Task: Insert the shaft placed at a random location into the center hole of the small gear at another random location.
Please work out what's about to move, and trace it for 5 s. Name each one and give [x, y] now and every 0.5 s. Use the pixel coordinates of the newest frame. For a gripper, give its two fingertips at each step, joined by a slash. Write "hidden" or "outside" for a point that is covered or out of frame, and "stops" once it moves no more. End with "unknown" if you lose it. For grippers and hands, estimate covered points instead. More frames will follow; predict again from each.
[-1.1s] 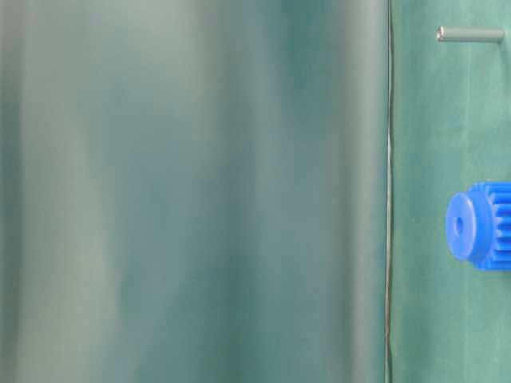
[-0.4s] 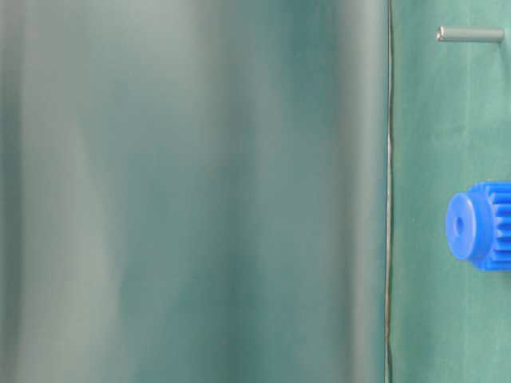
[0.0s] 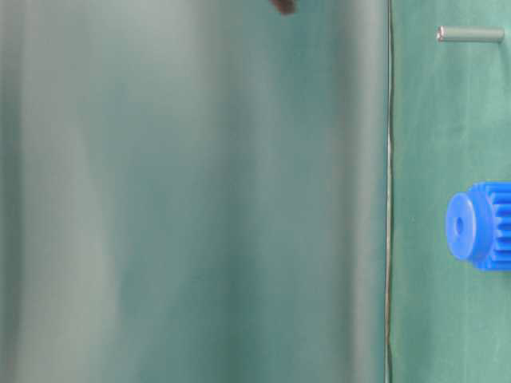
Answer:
silver metal shaft: [470, 34] [470, 34] [470, 34] [470, 34] [468, 35] [422, 34] [409, 63] [413, 140] [417, 202] [422, 217] [421, 225]
black robot gripper: [288, 12]/[279, 8] [402, 26]/[379, 32] [442, 40]/[420, 38] [448, 48]/[432, 46] [442, 50]/[434, 48] [395, 49]/[390, 48] [383, 77]/[378, 75] [386, 155]/[381, 151] [389, 219]/[385, 213] [394, 235]/[390, 228] [394, 244]/[389, 237]

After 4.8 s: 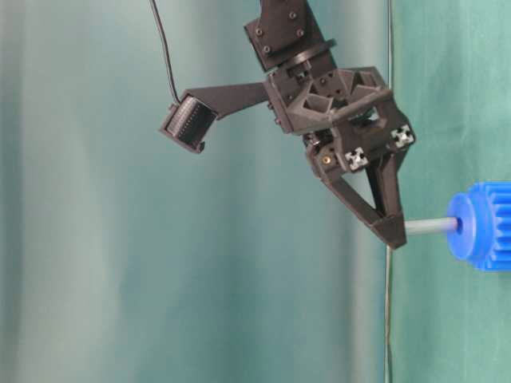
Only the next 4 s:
silver metal shaft: [425, 226] [415, 223] [397, 227] [393, 228] [390, 229] [421, 228] [463, 227] [475, 226] hidden
black robot gripper: [398, 246]/[393, 238] [387, 242]/[382, 235] [368, 244]/[364, 237] [365, 246]/[361, 239] [361, 247]/[358, 240] [394, 246]/[390, 239] [436, 245]/[430, 238] [448, 246]/[442, 238] [458, 252]/[434, 235]

